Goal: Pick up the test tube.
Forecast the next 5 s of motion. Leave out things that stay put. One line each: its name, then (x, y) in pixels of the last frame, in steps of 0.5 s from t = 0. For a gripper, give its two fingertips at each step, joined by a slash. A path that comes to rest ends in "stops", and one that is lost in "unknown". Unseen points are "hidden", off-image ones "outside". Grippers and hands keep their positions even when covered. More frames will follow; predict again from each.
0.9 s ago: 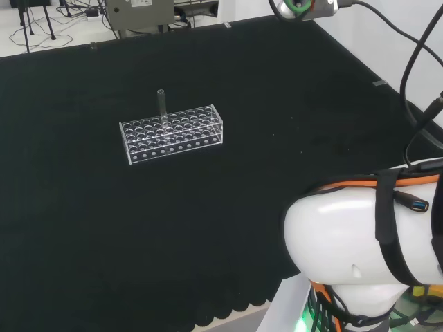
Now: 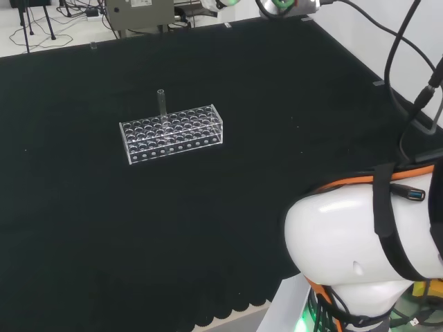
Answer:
robot gripper: (207, 5)/(203, 0) (191, 14)/(187, 0) (175, 23)/(171, 0) (162, 33)/(158, 0) (158, 39)/(154, 10) (154, 56)/(150, 32) (154, 70)/(150, 49) (156, 85)/(151, 65) (158, 95)/(153, 77) (160, 98)/(155, 81) (163, 101)/(157, 86)

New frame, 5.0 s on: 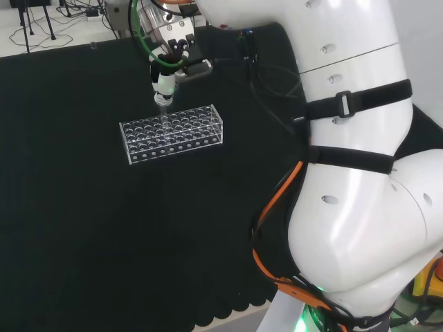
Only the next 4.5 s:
clear glass test tube: (164, 120) (164, 120) (164, 120) (164, 119) (165, 117) (163, 109) (162, 102) (161, 97) (161, 87) (161, 80)
robot gripper: (163, 101)/(157, 86) (160, 102)/(156, 88) (158, 103)/(154, 90) (159, 104)/(155, 93) (163, 106)/(157, 95) (162, 101)/(155, 90) (160, 96)/(153, 85) (160, 92)/(153, 81) (160, 84)/(153, 72) (160, 77)/(152, 65)

